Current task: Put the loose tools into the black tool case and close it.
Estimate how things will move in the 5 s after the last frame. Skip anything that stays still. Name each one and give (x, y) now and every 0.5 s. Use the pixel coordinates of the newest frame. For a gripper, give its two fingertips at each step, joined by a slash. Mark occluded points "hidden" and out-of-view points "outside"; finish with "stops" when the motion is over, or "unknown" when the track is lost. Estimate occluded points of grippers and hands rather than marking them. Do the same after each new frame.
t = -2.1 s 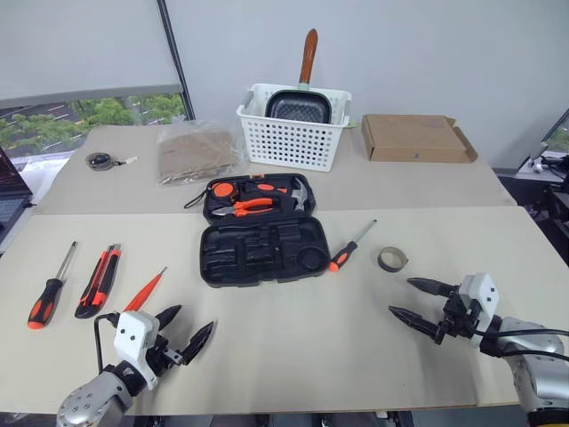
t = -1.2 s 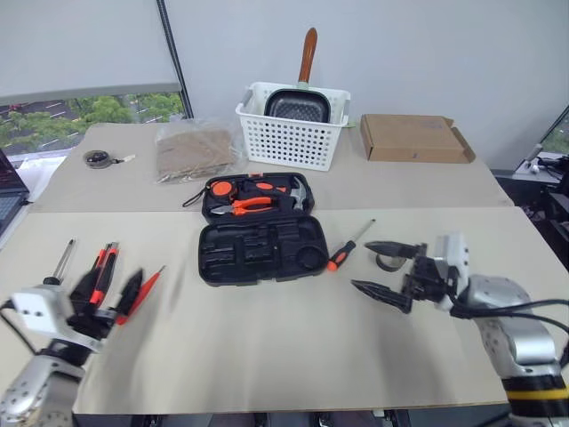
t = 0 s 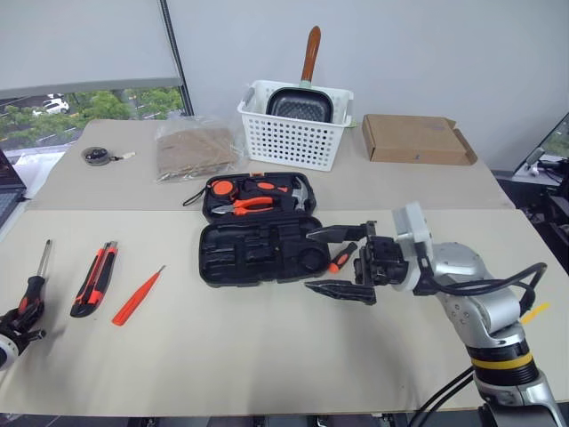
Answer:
large black and orange screwdriver: (34, 288) (49, 219) (220, 205) (246, 226) (246, 227) stops
left gripper: (24, 305)/(42, 303) (42, 230)/(59, 236) (204, 207)/(207, 221) (230, 222)/(230, 235) (230, 222)/(229, 236) (233, 214)/(232, 233) (240, 180)/(244, 211) (249, 203)/(252, 220) (258, 226)/(260, 230) (254, 224)/(257, 229) (249, 243)/(254, 255)
right gripper: (306, 236)/(304, 284) (324, 233)/(321, 276) (359, 231)/(347, 268) (381, 234)/(360, 268) (382, 235)/(361, 268) (381, 235)/(359, 268) (381, 235)/(359, 268) (384, 233)/(360, 262) (387, 231)/(360, 256) (366, 231)/(340, 242) (355, 234)/(339, 242)

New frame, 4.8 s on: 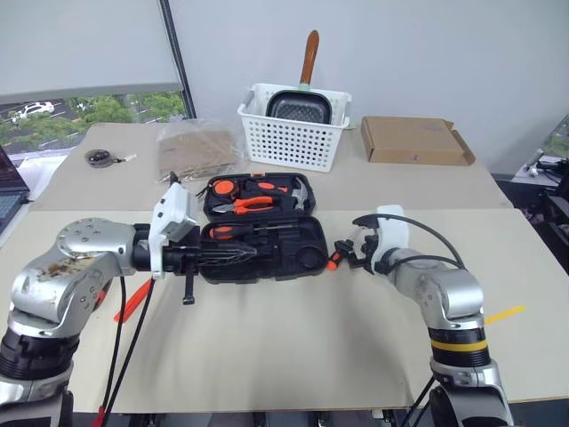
black and orange screwdriver: (349, 249) (346, 248) (344, 247) (342, 245) (338, 244) (333, 244) (329, 243) (326, 243) (324, 244) (342, 232) (349, 221)
red voltage tester pen: (140, 296) (140, 296) (136, 297) (133, 298) (127, 300) stops
left gripper: (254, 248)/(258, 254) (241, 236)/(247, 257) (244, 232)/(254, 267) (247, 230)/(260, 272) (248, 229)/(263, 269) (245, 229)/(261, 269) (243, 229)/(259, 269) (240, 230)/(256, 270) (239, 230)/(255, 270) (238, 230)/(254, 270) (230, 228)/(247, 267)
right gripper: (356, 233)/(336, 244) (353, 235)/(342, 238) (351, 233)/(341, 236) (348, 229)/(339, 232) (342, 222)/(338, 227) (334, 218)/(330, 223) (325, 214)/(322, 219) (319, 213)/(316, 219) (315, 217)/(312, 223) (330, 211)/(327, 218) (336, 203)/(334, 211)

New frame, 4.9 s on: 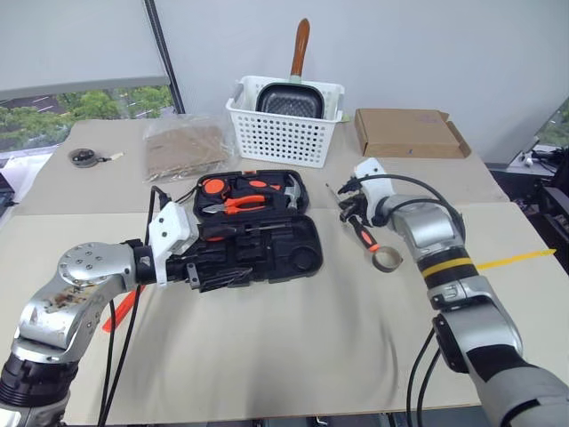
black and orange screwdriver: (357, 224) (318, 206) (274, 213) (276, 229) (272, 235) (269, 233) (270, 231) (270, 231) (270, 231) (273, 231) (276, 231)
left gripper: (236, 230)/(252, 270) (206, 220)/(228, 257) (179, 224)/(204, 261) (176, 225)/(202, 261) (173, 226)/(198, 262) (169, 232)/(193, 266) (163, 238)/(188, 270) (161, 237)/(187, 270) (151, 241)/(179, 270) (122, 269)/(155, 286) (110, 288)/(137, 294)
right gripper: (342, 207)/(340, 216) (309, 188)/(306, 192) (266, 199)/(264, 205) (263, 223)/(262, 228) (265, 220)/(263, 225) (264, 222)/(262, 227) (249, 223)/(248, 227) (264, 223)/(263, 227) (260, 226)/(259, 230) (269, 223)/(273, 249) (277, 220)/(283, 261)

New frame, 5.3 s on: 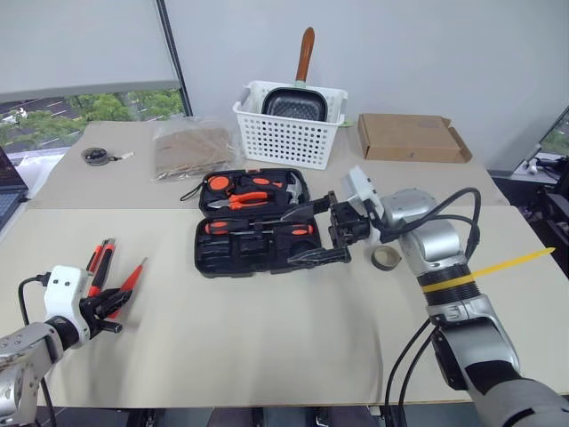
red voltage tester pen: (126, 290) (207, 233) (236, 240) (237, 239) (236, 238) (236, 238) (237, 238) (243, 238) (240, 240) (236, 241) (234, 242)
left gripper: (119, 289)/(132, 291) (194, 235)/(200, 246) (226, 239)/(229, 247) (227, 232)/(229, 250) (227, 225)/(227, 256) (238, 215)/(237, 245) (262, 228)/(265, 232) (244, 233)/(247, 237) (238, 233)/(242, 237) (233, 233)/(236, 237) (226, 231)/(230, 234)
right gripper: (280, 219)/(287, 261) (304, 222)/(304, 260) (331, 220)/(325, 257) (342, 222)/(333, 259) stops

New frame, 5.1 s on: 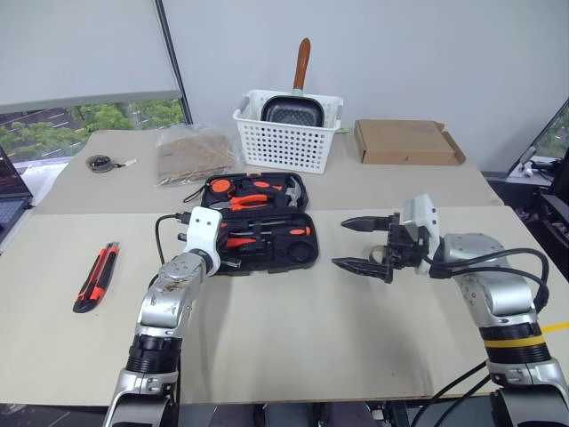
red and black utility knife: (94, 276) (94, 276) (94, 276) (94, 276) (93, 276) (86, 262) (141, 250) (238, 255) (242, 257) stops
left gripper: (225, 230)/(229, 234) (223, 227)/(227, 230) (164, 223)/(177, 225) (68, 268)/(100, 271) (73, 287)/(103, 285) (74, 269)/(101, 264) (129, 255)/(148, 259) (221, 253)/(229, 268) (226, 249)/(231, 268) (234, 223)/(239, 253) (249, 237)/(253, 253)
right gripper: (340, 223)/(332, 260) (344, 223)/(334, 259) (351, 221)/(341, 256) (332, 211)/(326, 249) (325, 212)/(322, 251) (325, 213)/(322, 253) (329, 212)/(325, 252) (340, 212)/(333, 251) stops

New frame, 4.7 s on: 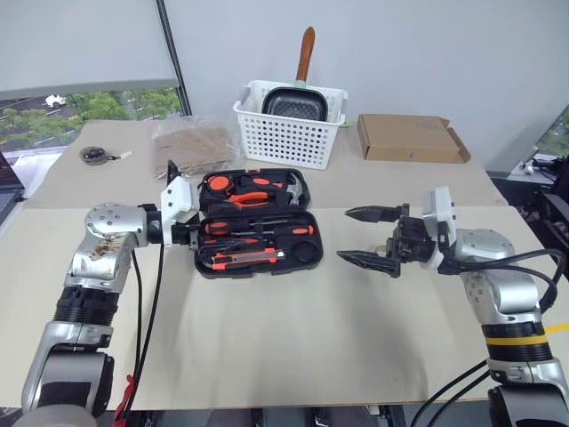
roll of tape: (387, 258) (387, 258) (387, 258) (387, 258) (387, 258) (387, 258) (388, 258) (388, 256) (381, 245) (308, 236) (303, 243)
left gripper: (240, 207)/(245, 242) (255, 256)/(258, 260) (266, 237)/(269, 241) (269, 236)/(271, 239) (269, 240)/(271, 244) (269, 240)/(271, 244) (263, 236)/(265, 263) (258, 234)/(259, 278) (244, 235)/(252, 278) (220, 236)/(236, 276) (218, 237)/(235, 276)
right gripper: (345, 213)/(336, 253) (342, 210)/(333, 250) (342, 209)/(333, 250) (343, 209)/(333, 249) (346, 210)/(336, 251) (354, 215)/(344, 255) (373, 235)/(362, 269) (385, 252)/(375, 272) (373, 246)/(368, 252) (301, 238)/(297, 247) (297, 232)/(297, 264)

